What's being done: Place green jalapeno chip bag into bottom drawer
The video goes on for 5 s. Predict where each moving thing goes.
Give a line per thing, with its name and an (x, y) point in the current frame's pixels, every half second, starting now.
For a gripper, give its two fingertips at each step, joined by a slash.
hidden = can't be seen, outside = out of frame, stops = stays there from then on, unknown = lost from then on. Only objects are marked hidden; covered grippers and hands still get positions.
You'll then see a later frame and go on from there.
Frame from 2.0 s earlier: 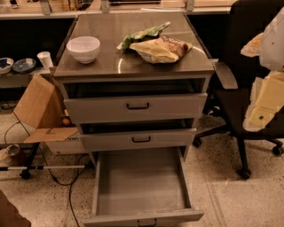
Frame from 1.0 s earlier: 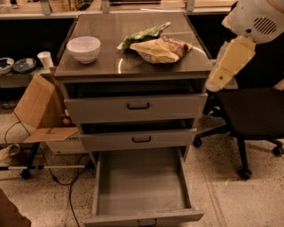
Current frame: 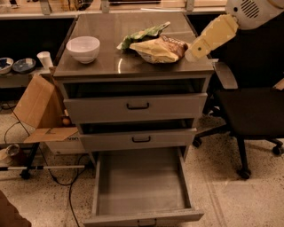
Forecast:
robot gripper: (189, 59)/(188, 55) (175, 49)/(174, 45) (148, 31)/(147, 28) (126, 16)/(124, 13) (121, 13)/(120, 10) (121, 14)/(120, 11) (123, 17)/(122, 14) (125, 26)/(125, 22) (127, 33)/(126, 30) (127, 38)/(126, 34) (127, 41)/(126, 37)

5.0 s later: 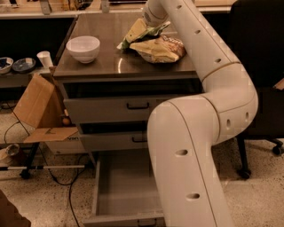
robot gripper: (127, 41)/(126, 37) (127, 42)/(126, 38) (127, 43)/(126, 39) (126, 43)/(125, 39) (125, 43)/(124, 39) (124, 45)/(124, 41) (123, 46)/(124, 42) (124, 47)/(125, 41) (126, 48)/(126, 42) stops

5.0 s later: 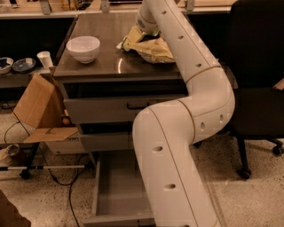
green jalapeno chip bag: (142, 38) (141, 37) (140, 36) (141, 33) (142, 28) (145, 19) (154, 10) (167, 3) (173, 0) stops
robot gripper: (126, 50)/(127, 42) (132, 45)/(133, 39) (139, 40)/(139, 37) (140, 38)/(141, 34) (142, 31)/(144, 28) (146, 22)/(148, 19) (154, 12)/(157, 9) (163, 7)/(166, 4) outside outside outside

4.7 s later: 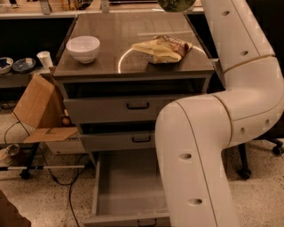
green jalapeno chip bag: (176, 0) (175, 0) (174, 0) (173, 0) hidden hidden hidden (193, 0) (208, 7) (221, 16) (229, 22)
robot gripper: outside outside outside outside outside outside outside outside outside (222, 19)/(225, 15) (232, 25)/(235, 21)

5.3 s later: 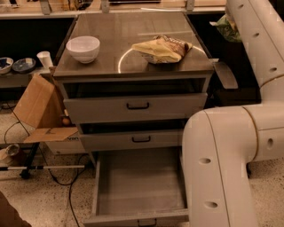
green jalapeno chip bag: (233, 27) (237, 37) (240, 44) (241, 51) (238, 59) (242, 69) (245, 79) (249, 90) (251, 100) (254, 105) (252, 103)
robot gripper: (235, 30)/(238, 27) (239, 40)/(242, 36) (242, 47)/(245, 43) (243, 53)/(245, 49) (240, 61)/(242, 57) (243, 70)/(246, 67) (247, 80)/(249, 77) (250, 90)/(252, 87) (252, 100)/(255, 97) (255, 105)/(257, 101) (252, 102)/(254, 99)

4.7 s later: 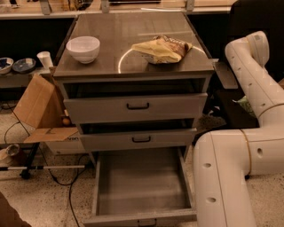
green jalapeno chip bag: (255, 106) (250, 102) (246, 101) (244, 105) (245, 111) (250, 120) (247, 129) (232, 138) (218, 144) (208, 149) (197, 157)
robot gripper: (255, 105)/(258, 102) (250, 101)/(253, 98) (245, 101)/(248, 98) (243, 105)/(246, 102) (244, 111)/(248, 108) (248, 120)/(252, 117) (243, 129)/(248, 127) (229, 138)/(234, 135) (215, 144)/(221, 141) (205, 149)/(211, 146) (195, 156)/(200, 153)

